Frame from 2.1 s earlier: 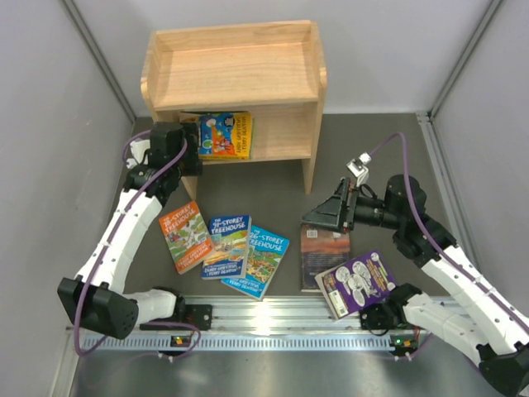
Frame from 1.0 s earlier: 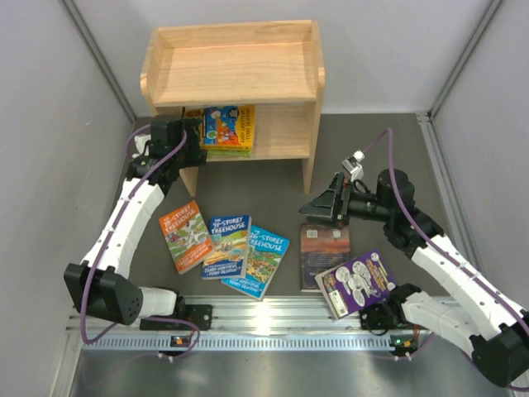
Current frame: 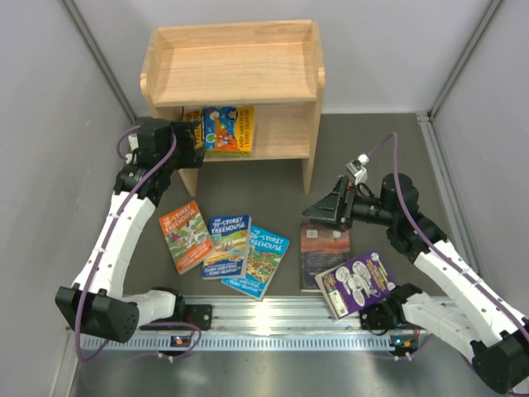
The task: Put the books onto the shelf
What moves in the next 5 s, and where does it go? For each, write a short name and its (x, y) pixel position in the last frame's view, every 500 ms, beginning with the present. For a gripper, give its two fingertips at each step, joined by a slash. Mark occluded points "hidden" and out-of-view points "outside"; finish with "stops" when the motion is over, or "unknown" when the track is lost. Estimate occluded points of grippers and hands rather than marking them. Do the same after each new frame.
orange book: (187, 237) (187, 237) (187, 237) (187, 237) (187, 237) (187, 237) (187, 237) (187, 237) (189, 238) (192, 239) (211, 236)
dark blue book: (226, 247) (226, 247) (226, 247) (226, 247) (226, 247) (226, 247) (226, 247) (226, 247) (229, 249) (232, 250) (243, 256)
light blue book: (255, 261) (255, 261) (255, 261) (255, 261) (255, 261) (255, 261) (255, 261) (255, 261) (258, 262) (262, 263) (274, 263)
robot's left gripper: (203, 147)/(199, 122) (205, 149)/(202, 125) (208, 152)/(206, 128) (209, 147)/(208, 124) (208, 148)/(206, 124) (185, 201)/(196, 173) (170, 248)/(190, 224) (159, 249)/(176, 225) (175, 263)/(187, 238) (186, 264)/(194, 240) (160, 233)/(173, 205)
robot's right gripper: (303, 212)/(310, 219) (304, 215)/(311, 222) (303, 213)/(311, 221) (302, 212)/(310, 221) (302, 211)/(310, 219) (279, 218)/(291, 220) (208, 225)/(226, 223) (189, 221)/(208, 218) (185, 225)/(205, 222) (196, 234)/(199, 233) (214, 251)/(217, 250)

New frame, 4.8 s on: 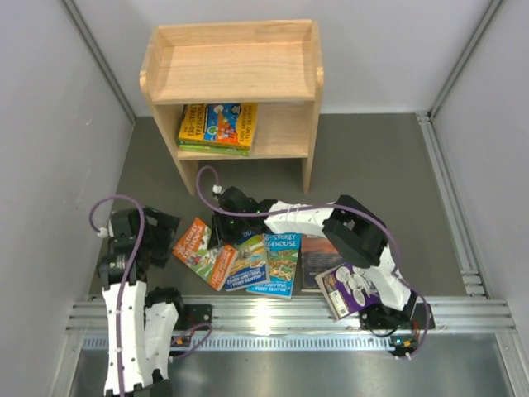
orange book: (205, 254) (223, 198) (246, 132) (265, 87) (269, 80) (278, 64) (275, 65) (272, 68) (278, 70) (283, 67) (285, 65)
robot's left gripper: (173, 250)/(182, 221) (143, 180)/(159, 154) (178, 97)/(188, 73) (256, 91)/(264, 82) (258, 79)/(263, 74) (270, 64)/(273, 57) (253, 57)/(273, 39) (224, 61)/(257, 53) (238, 64)/(273, 57) (249, 50)/(283, 41) (198, 60)/(235, 47)
robot's right gripper: (211, 248)/(214, 248) (220, 223)/(223, 222) (271, 103)/(273, 105) (273, 89)/(275, 93) (284, 78)/(296, 103) (325, 109)/(326, 113) (295, 126)/(296, 127) (284, 134)/(285, 134) (281, 140)/(281, 140) (282, 139)/(282, 139) (275, 162)/(289, 169)

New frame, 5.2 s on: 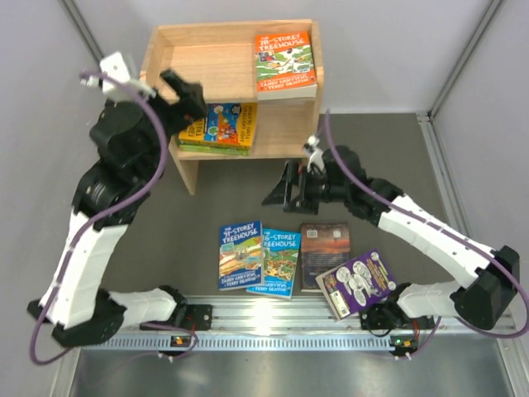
dark blue book: (241, 256) (241, 256) (242, 255) (249, 246) (261, 223) (265, 192) (280, 138) (288, 69) (282, 42) (284, 51) (283, 55)
robot's left gripper: (165, 101)/(200, 85) (204, 251)/(231, 240) (222, 277)/(242, 261) (231, 274)/(247, 257) (215, 220)/(231, 206) (247, 187)/(254, 180) (258, 154)/(261, 151) (254, 42)/(255, 38) (263, 47)/(265, 41) (265, 58)/(275, 41) (252, 59)/(279, 48)
robot's right gripper: (264, 203)/(283, 208) (253, 238)/(274, 244) (245, 249)/(267, 252) (254, 251)/(257, 251) (266, 219)/(269, 220) (271, 185)/(272, 188) (273, 163)/(277, 176) (315, 193)/(316, 200) (339, 197)/(341, 206) (338, 198)/(343, 209) (340, 200)/(346, 211)

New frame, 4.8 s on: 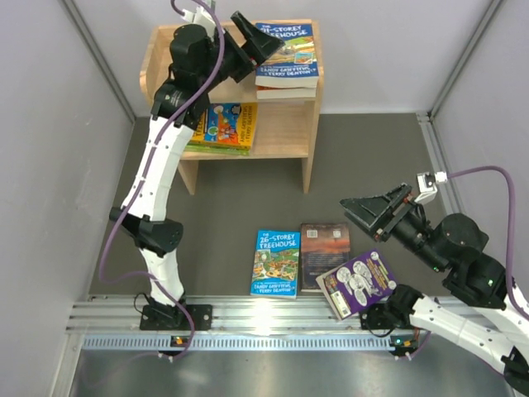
dark blue book: (286, 55) (280, 56) (275, 58) (277, 57) (278, 57) (281, 56) (286, 56) stops
robot's left gripper: (259, 60)/(279, 42) (239, 57)/(274, 54) (205, 49)/(244, 42) (177, 70)/(217, 62) (187, 72)/(222, 65) (221, 61)/(252, 55) (223, 59)/(253, 50) (190, 156)/(218, 150) (226, 259)/(247, 248) (244, 275)/(260, 262) (247, 265)/(262, 251)
robot's right gripper: (340, 199)/(346, 210) (338, 201)/(345, 212) (325, 202)/(337, 213) (294, 210)/(310, 220) (316, 213)/(327, 223) (325, 216)/(338, 228) (317, 217)/(333, 228) (292, 232)/(314, 242) (280, 255)/(303, 264) (262, 266)/(284, 271) (275, 267)/(278, 267)

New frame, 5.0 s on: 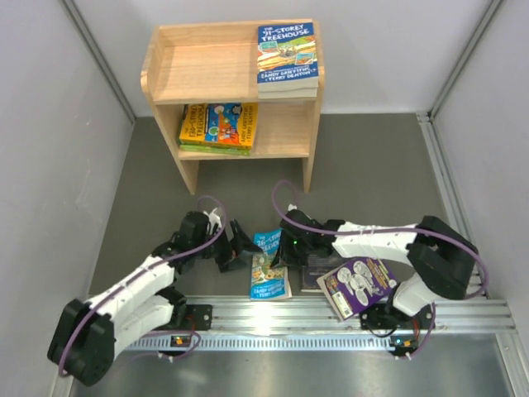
light blue book: (271, 265) (276, 235) (279, 224) (283, 216) (284, 102) (284, 30) (283, 30) (277, 40) (270, 43) (272, 43) (283, 42)
robot's left gripper: (247, 264)/(262, 251) (247, 237)/(260, 227) (262, 219)/(267, 214) (271, 211)/(274, 210) (296, 116)/(298, 116) (260, 9)/(260, 7) (264, 29)/(265, 25) (258, 43)/(267, 27) (229, 47)/(255, 38) (224, 43)/(255, 39) (256, 36)/(286, 35)
robot's right gripper: (275, 267)/(278, 267) (278, 235)/(280, 237) (279, 229)/(281, 232) (284, 220)/(285, 222) (332, 199)/(332, 211) (337, 225)/(339, 241) (336, 226)/(340, 243) (334, 224)/(339, 242) (333, 223)/(338, 241) stops

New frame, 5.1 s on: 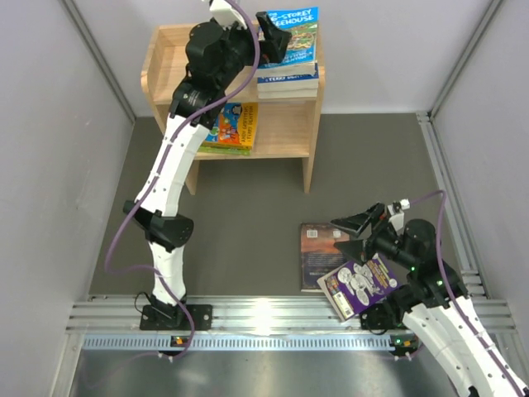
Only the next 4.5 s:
dark brown book: (326, 257) (326, 257) (326, 257) (326, 257) (326, 257) (323, 256) (308, 241) (299, 206) (298, 190) (299, 199)
robot's left gripper: (258, 35)/(288, 34) (252, 37)/(284, 33) (189, 31)/(227, 20) (230, 177)/(256, 172) (276, 257)/(299, 252) (302, 263)/(320, 251) (290, 254)/(308, 244) (261, 229)/(275, 220) (248, 231)/(264, 222) (247, 217)/(259, 215)
robot's right gripper: (331, 221)/(335, 242) (329, 219)/(334, 240) (327, 213)/(342, 230) (338, 215)/(365, 228) (335, 244)/(362, 254) (338, 256)/(339, 257) (321, 239)/(324, 240) (312, 204)/(314, 205) (315, 191)/(316, 194) (318, 196)/(319, 198)

